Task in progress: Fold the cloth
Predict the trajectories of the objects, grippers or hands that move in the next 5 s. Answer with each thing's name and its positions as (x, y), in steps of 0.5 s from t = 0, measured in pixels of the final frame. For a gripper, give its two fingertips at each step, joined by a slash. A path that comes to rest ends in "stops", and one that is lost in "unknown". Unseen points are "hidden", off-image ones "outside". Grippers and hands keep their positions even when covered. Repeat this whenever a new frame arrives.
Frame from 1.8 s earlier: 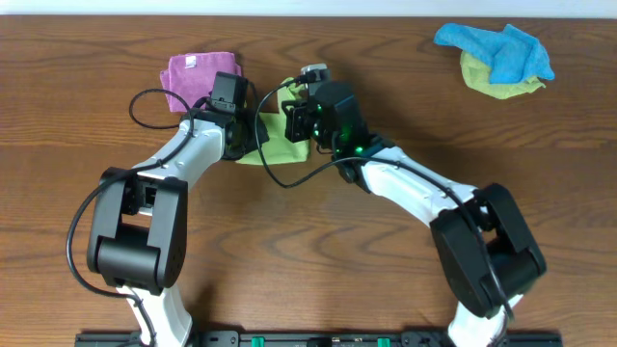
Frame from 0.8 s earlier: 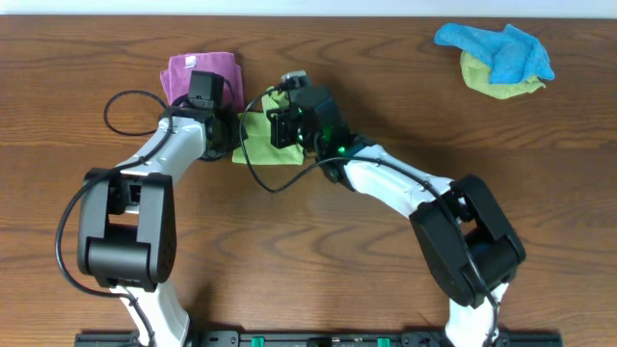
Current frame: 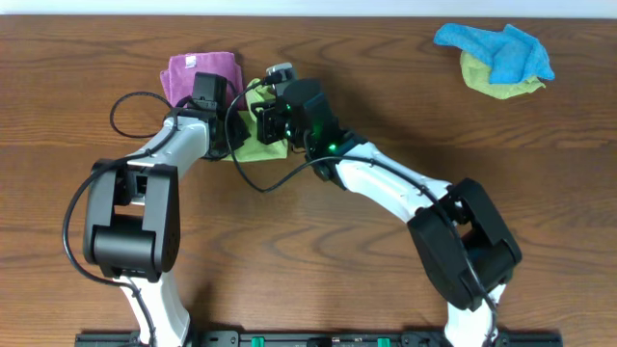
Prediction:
robot's left gripper: (238, 140)/(239, 140) (239, 139)/(239, 139) (223, 130)/(223, 130) (210, 124)/(211, 124) (199, 125)/(199, 124) (188, 125)/(189, 125) (179, 128)/(193, 117) (191, 137)/(208, 124) (216, 158)/(233, 144) (222, 165)/(237, 145) (230, 160)/(245, 140)
robot's right gripper: (251, 107)/(251, 107) (243, 110)/(243, 110) (243, 114)/(243, 114) (237, 121)/(237, 121) (219, 135)/(232, 131) (203, 146)/(224, 138) (250, 121)/(287, 112) (320, 138)/(362, 123) (398, 204)/(443, 198) (404, 219)/(449, 215) (404, 219)/(449, 215)

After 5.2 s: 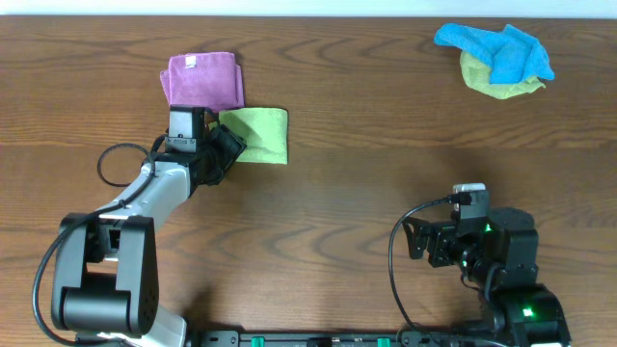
green folded cloth: (250, 136) (250, 136) (258, 126) (268, 115) (258, 48) (209, 40) (217, 30) (218, 47) (216, 64) (214, 68) (212, 71)
robot's left gripper: (228, 160)/(244, 140) (227, 159)/(242, 140) (238, 143)/(239, 143) (256, 110)/(256, 110) (243, 42)/(244, 42) (197, 33)/(197, 33) (205, 23)/(205, 22) (208, 44)/(208, 43) (197, 68)/(198, 67) (190, 75)/(190, 75) (187, 85)/(197, 78)

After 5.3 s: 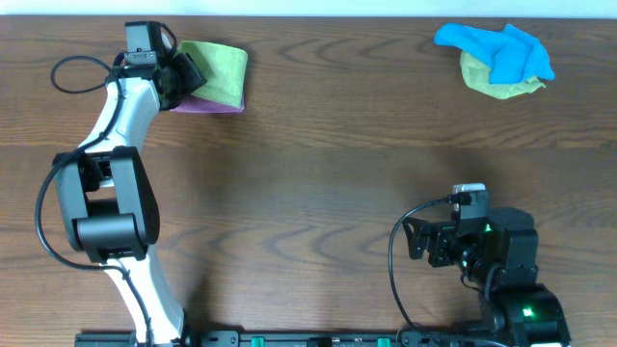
robot's left gripper: (182, 87)/(201, 74) (167, 80)/(192, 64) (179, 56)/(188, 50) (213, 56)/(213, 55) (212, 71)/(213, 71) (207, 64)/(210, 62) (175, 57)/(214, 40) (159, 63)/(203, 49) (152, 105)/(200, 91) (142, 118)/(192, 105) (144, 177)/(193, 165)

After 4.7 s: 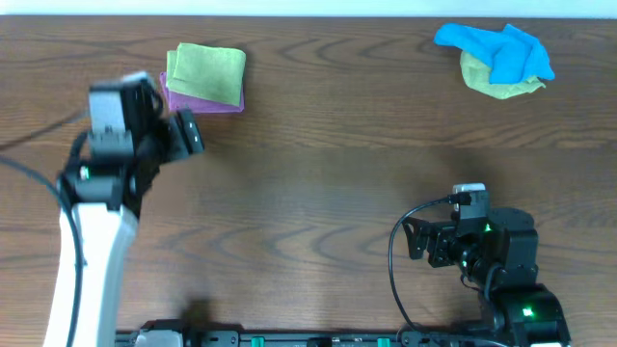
robot's left gripper: (144, 137)/(193, 124) (146, 204)/(194, 193) (151, 236)/(199, 229) (151, 245)/(200, 244) stops
robot's right gripper: (404, 219)/(449, 215) (404, 220)/(449, 216) (404, 220)/(449, 216) (404, 220)/(449, 216) (404, 220)/(449, 216) (404, 220)/(449, 216) (410, 219)/(456, 215) (422, 234)/(470, 230) (424, 238)/(472, 235) stops

